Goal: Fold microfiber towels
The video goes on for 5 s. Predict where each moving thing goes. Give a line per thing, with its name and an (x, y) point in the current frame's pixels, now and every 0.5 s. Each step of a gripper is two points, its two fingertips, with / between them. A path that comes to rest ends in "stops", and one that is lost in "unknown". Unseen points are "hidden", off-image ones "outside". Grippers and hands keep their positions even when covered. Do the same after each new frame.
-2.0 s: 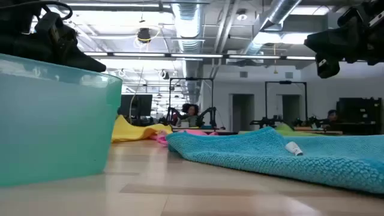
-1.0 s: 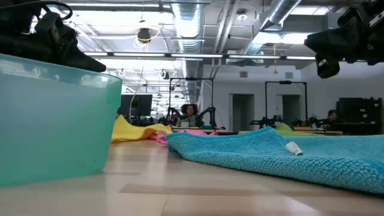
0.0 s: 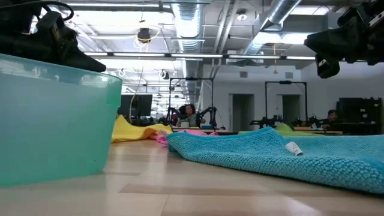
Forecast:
robot's left gripper: (107, 70)/(107, 70) (107, 70)/(107, 70) (108, 71)/(108, 71) (109, 71)/(109, 71) (108, 20)/(107, 16) outside outside (236, 6)/outside (257, 22)/(254, 12) (280, 65)/(280, 55) (281, 76)/(284, 62)
robot's right gripper: (307, 39)/(304, 44) (307, 39)/(304, 44) (307, 39)/(304, 44) (307, 35)/(304, 41) (307, 9)/(304, 15) outside/(297, 3) outside outside outside outside outside

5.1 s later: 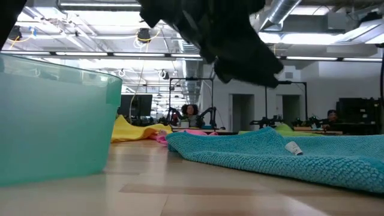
blue microfiber towel: (294, 156) (294, 156) (294, 156) (294, 156) (294, 155) (290, 135) (285, 129) (282, 127) (280, 124) (271, 128) (266, 130)
robot's left gripper: (276, 87)/(279, 75) (274, 116)/(275, 106) (271, 137)/(272, 130) (271, 136)/(270, 133) (273, 132)/(273, 132) (287, 79)/(287, 79) (264, 65)/(264, 65) (253, 63)/(253, 63) (230, 70)/(230, 70) (228, 77)/(228, 76) (228, 77)/(228, 77)

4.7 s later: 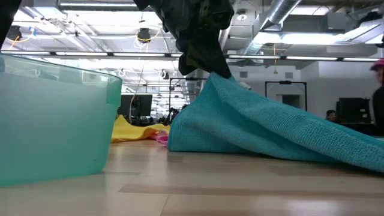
blue microfiber towel: (266, 130) (266, 130) (263, 132) (264, 131) (275, 126) (270, 126) (266, 125) (262, 129) (263, 133) (263, 134) (269, 143)
robot's left gripper: (228, 76)/(228, 76) (228, 77)/(228, 77) (227, 77)/(227, 77) (227, 77)/(227, 77) (227, 76)/(227, 76) (203, 78)/(203, 78) (191, 87)/(191, 87) (191, 93)/(191, 93) (194, 102)/(194, 102) stops
robot's right gripper: outside outside outside outside outside (360, 63)/(359, 64) (335, 95)/(336, 95) (331, 110)/(332, 110) (321, 112)/(323, 112) (319, 113)/(320, 113) (320, 119)/(323, 119)

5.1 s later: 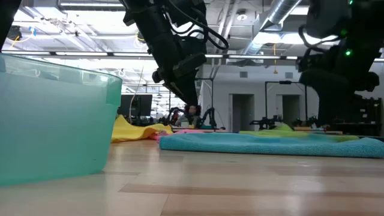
translucent green plastic bin: (54, 120) (54, 120) (54, 120) (54, 120) (54, 120) (57, 105) (66, 89) (78, 114) (81, 121) stops
robot's left gripper: (192, 104)/(196, 105) (205, 86)/(205, 80) (203, 86)/(197, 85) (182, 113)/(168, 117) (176, 123)/(160, 130) (175, 141)/(160, 149) (169, 147)/(165, 149) (162, 145)/(162, 145) (178, 121)/(178, 121) stops
robot's right gripper: (320, 124)/(324, 123) (322, 90)/(324, 94) (383, 102)/(364, 104) outside/(366, 119) outside/(371, 146) outside/(374, 149) outside/(378, 152) outside outside (382, 148)/(360, 142) outside/(375, 154)

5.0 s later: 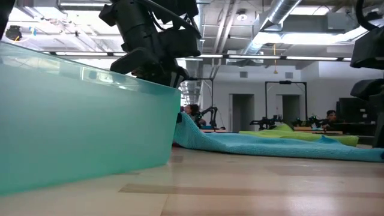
blue microfiber towel: (274, 144) (279, 134) (285, 125) (275, 128) (272, 129) (275, 140) stops
robot's left gripper: (180, 121)/(180, 121) (184, 119)/(184, 119) (199, 112)/(199, 112) (199, 112)/(199, 112) (198, 112)/(198, 112) (197, 113)/(200, 112) (225, 90)/(230, 83) (232, 85)/(237, 78) (241, 109)/(247, 102) (241, 130)/(247, 126) (235, 135)/(241, 132)
robot's right gripper: outside/(375, 154) (375, 115)/(372, 115) (365, 104)/(364, 105) (339, 110)/(340, 110) (333, 113)/(334, 112) (332, 114)/(337, 114) (329, 93)/(340, 98) (344, 113)/(367, 120) (338, 124)/(365, 133) (335, 132)/(362, 141) (330, 142)/(355, 150)

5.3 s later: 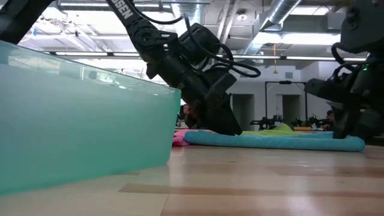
blue microfiber towel: (274, 141) (281, 142) (292, 137) (282, 131) (245, 127) (226, 130) (221, 134) (216, 135) stops
robot's left gripper: (234, 135)/(240, 133) (245, 127)/(251, 119) (256, 103)/(262, 96) (233, 114)/(238, 108) (193, 94)/(196, 90) (172, 97)/(173, 95) (169, 97)/(169, 94) (178, 92)/(179, 87) (219, 91)/(222, 86) (201, 127)/(203, 127) (206, 109)/(209, 108)
robot's right gripper: (335, 145)/(349, 149) (355, 147)/(357, 147) outside (310, 91)/(312, 92) (243, 92)/(244, 93) (206, 108)/(208, 109) (201, 112)/(210, 117) (217, 88)/(232, 96) (247, 108)/(262, 116) (245, 139)/(259, 144) (244, 112)/(257, 120)

